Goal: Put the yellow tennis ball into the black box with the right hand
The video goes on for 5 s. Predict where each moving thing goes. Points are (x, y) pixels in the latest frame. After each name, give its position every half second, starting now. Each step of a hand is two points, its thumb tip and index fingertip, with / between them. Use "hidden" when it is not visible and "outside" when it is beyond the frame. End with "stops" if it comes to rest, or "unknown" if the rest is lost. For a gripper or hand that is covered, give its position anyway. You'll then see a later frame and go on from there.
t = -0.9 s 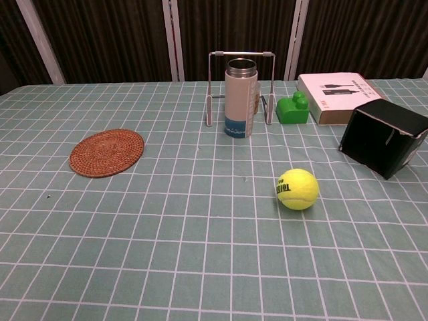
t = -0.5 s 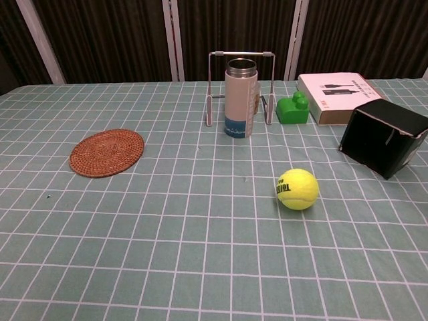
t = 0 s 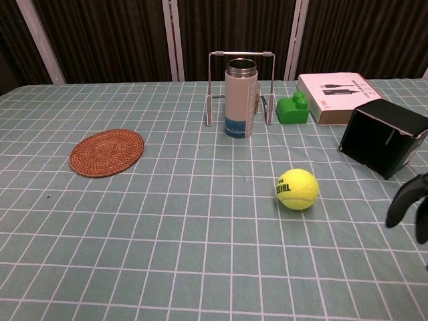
yellow tennis ball: (298, 189) (298, 189) (298, 189) (298, 189) (304, 181) (321, 173) (332, 159) (351, 147) (368, 139) (376, 138) (381, 138)
five-fingered robot hand: (427, 267)/(389, 225) (321, 270)/(298, 261) (275, 248)/(258, 217) (259, 229)/(245, 192) (273, 213)/(259, 180) (295, 199)/(280, 170) (315, 179)/(301, 154) (330, 161)/(322, 133) (336, 152)/(330, 123) (337, 170)/(326, 134) (337, 181)/(323, 141)

